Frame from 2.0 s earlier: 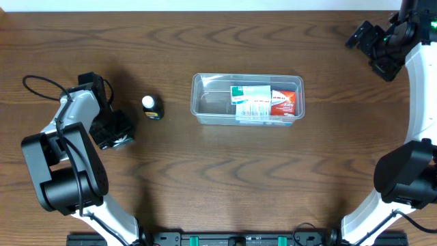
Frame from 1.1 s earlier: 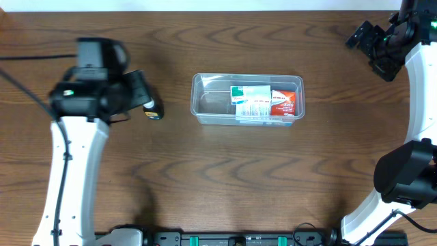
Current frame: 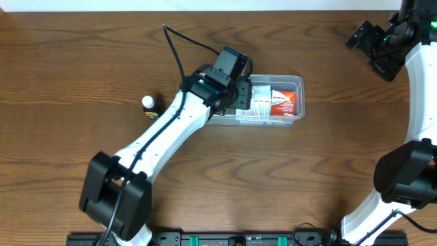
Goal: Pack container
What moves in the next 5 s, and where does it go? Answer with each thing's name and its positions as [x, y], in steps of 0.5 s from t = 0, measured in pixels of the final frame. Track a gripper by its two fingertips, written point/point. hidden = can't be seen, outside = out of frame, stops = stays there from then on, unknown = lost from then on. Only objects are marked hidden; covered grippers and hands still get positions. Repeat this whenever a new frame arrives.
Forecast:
small dark bottle with white cap: [152, 107] [152, 107] [152, 107] [152, 107] [152, 107] [152, 107] [152, 107] [152, 108] [152, 113] hidden [211, 88]
left gripper: [247, 104]/[224, 101] [256, 112]/[234, 107] [262, 115]/[232, 107] [254, 110]/[224, 101] [192, 76]/[159, 76] [154, 88]/[123, 98] [159, 96]/[133, 106] [156, 97]/[141, 104] [166, 92]/[150, 97] [200, 74]/[182, 73] [218, 82]/[200, 80]

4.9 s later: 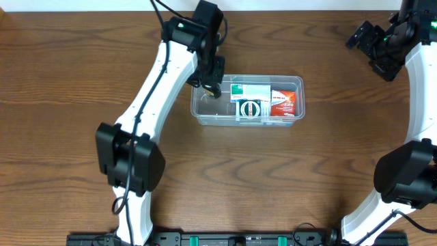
small dark bottle with white cap: [211, 87] [212, 91] [213, 95] stops
left gripper: [217, 83]/[202, 81] [219, 77]/[196, 75] [221, 71]/[190, 68] [191, 77]/[154, 75] [145, 92]/[103, 94] [122, 118]/[81, 128] [129, 145]/[93, 156] [144, 155]/[112, 164] [153, 158]/[124, 165] stops

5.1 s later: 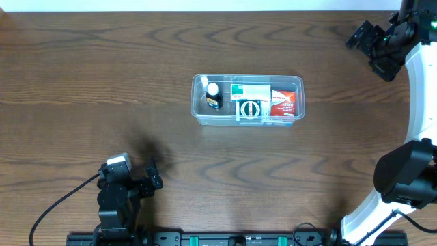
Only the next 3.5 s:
right gripper: [348, 46]/[372, 68] [349, 63]/[382, 77] [350, 105]/[389, 110] [338, 146]/[373, 151] [333, 149]/[366, 153] [327, 152]/[359, 156] stops

